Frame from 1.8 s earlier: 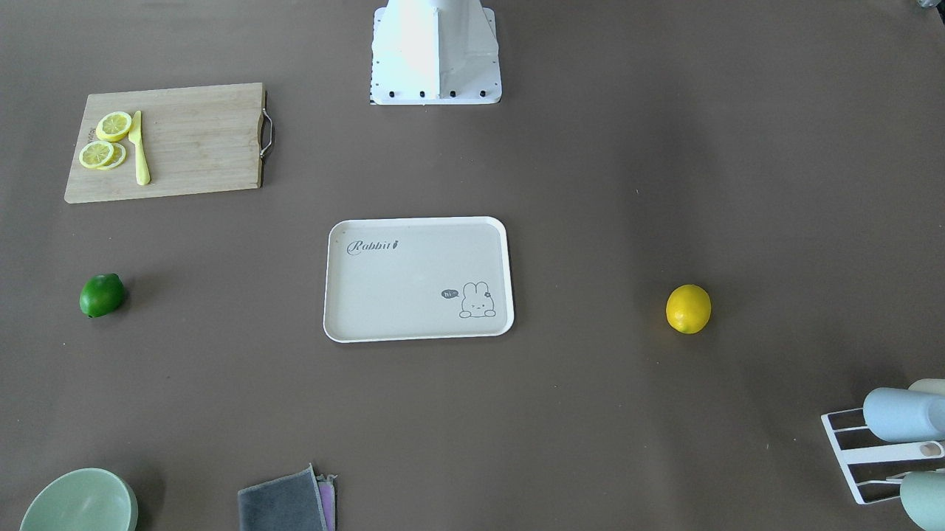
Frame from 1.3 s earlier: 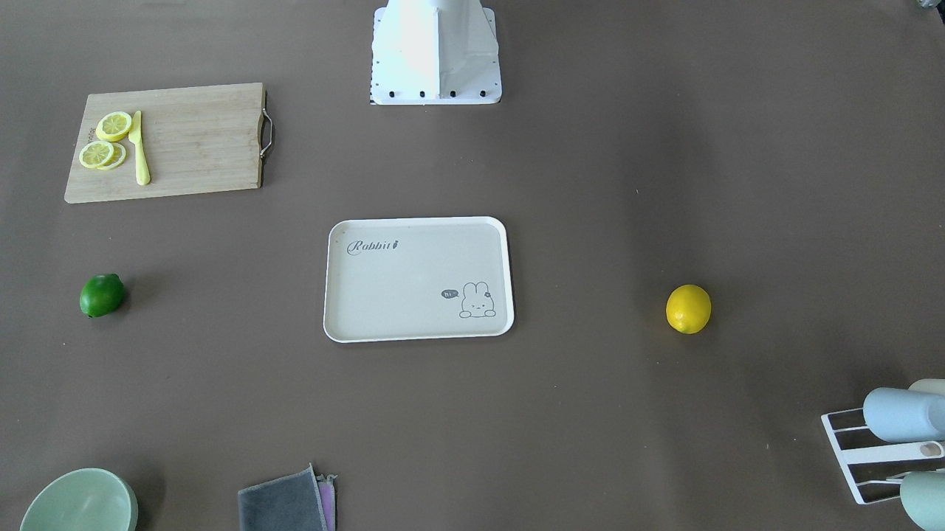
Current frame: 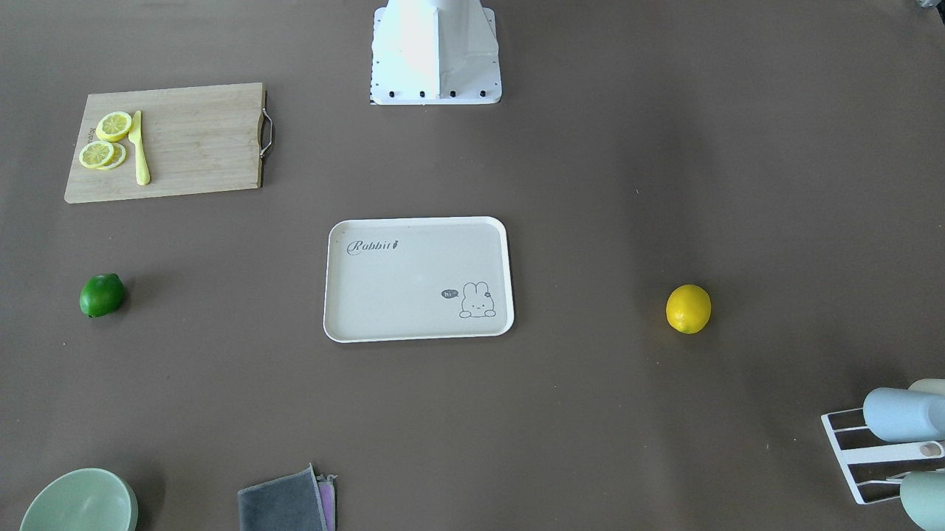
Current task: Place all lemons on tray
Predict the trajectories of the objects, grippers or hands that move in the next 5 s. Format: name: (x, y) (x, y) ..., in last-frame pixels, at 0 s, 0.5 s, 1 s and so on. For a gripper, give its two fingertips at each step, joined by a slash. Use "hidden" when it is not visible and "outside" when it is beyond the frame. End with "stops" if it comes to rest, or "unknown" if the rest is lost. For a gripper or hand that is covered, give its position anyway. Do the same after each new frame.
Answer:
robot's left gripper: outside outside outside outside outside outside outside/(895, 216) (877, 257)/(823, 247) (844, 265)/(790, 256) (812, 271)/(759, 261) (797, 274)/(745, 264)
robot's right gripper: outside outside outside outside outside outside outside outside (73, 280)/(15, 276) (117, 294)/(61, 289) (129, 294)/(74, 289)

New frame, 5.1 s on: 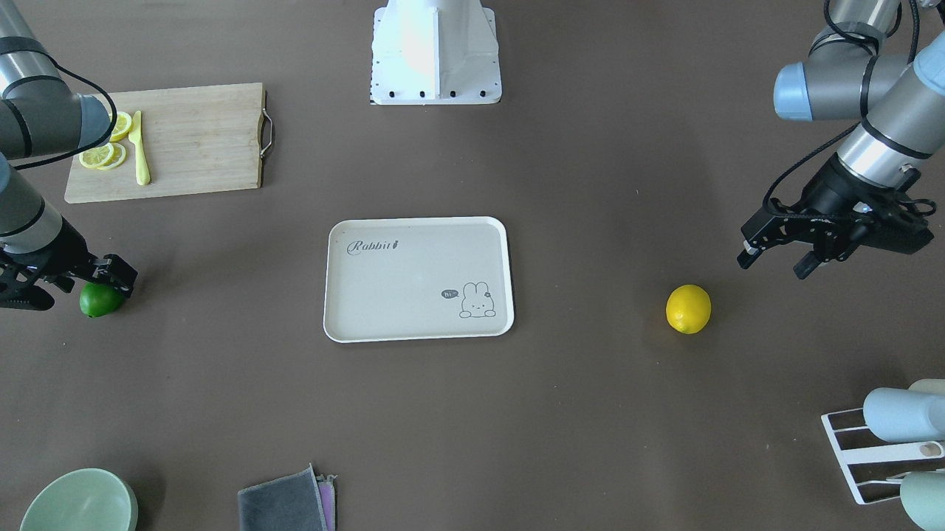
green lime: (102, 295) (101, 291) (100, 286) (99, 279) (103, 263) (106, 247) (115, 240) (125, 235) (171, 242) (239, 256) (307, 270)
yellow lemon: (688, 308) (688, 308) (688, 308) (688, 308) (688, 308) (688, 308) (686, 305) (684, 301) (639, 295) (569, 287) (499, 279)
robot's left gripper: (797, 275)/(744, 265) (795, 277)/(742, 267) (793, 282)/(741, 273) (744, 298)/(692, 288) (729, 298)/(677, 282) (732, 311)/(680, 293) (715, 321)/(664, 304) (701, 317)/(663, 303) (658, 301)/(618, 289) (550, 298)/(510, 290) (506, 288)/(467, 282)
robot's right gripper: (129, 294)/(74, 289) (131, 298)/(93, 294) (127, 297)/(93, 295) (133, 279)/(98, 277) (138, 259)/(102, 258) (141, 247)/(105, 246) (147, 239)/(111, 239) (157, 236)/(121, 237) (210, 232)/(173, 234) (281, 249)/(245, 252) (335, 269)/(301, 271)

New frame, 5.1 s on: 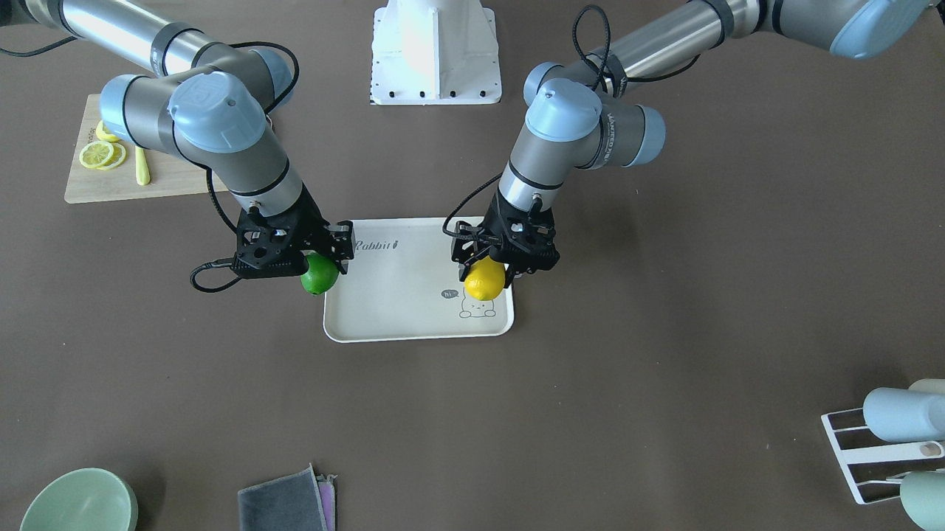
green lime: (320, 273) (335, 278) (350, 282) (364, 286) stops
robot's left gripper: (503, 286)/(464, 279) (496, 279)/(458, 273) (498, 277)/(456, 269) (503, 276)/(452, 266) (510, 282)/(458, 271) (593, 318)/(538, 302) (694, 312)/(636, 292) (803, 291)/(743, 273) outside/(895, 246) outside outside
robot's right gripper: (344, 272)/(310, 274) (369, 286)/(337, 288) (383, 288)/(351, 289) (383, 289)/(352, 289) (392, 295)/(339, 296) (330, 296)/(272, 303) (207, 285)/(146, 294) (81, 247)/(17, 257) outside outside outside

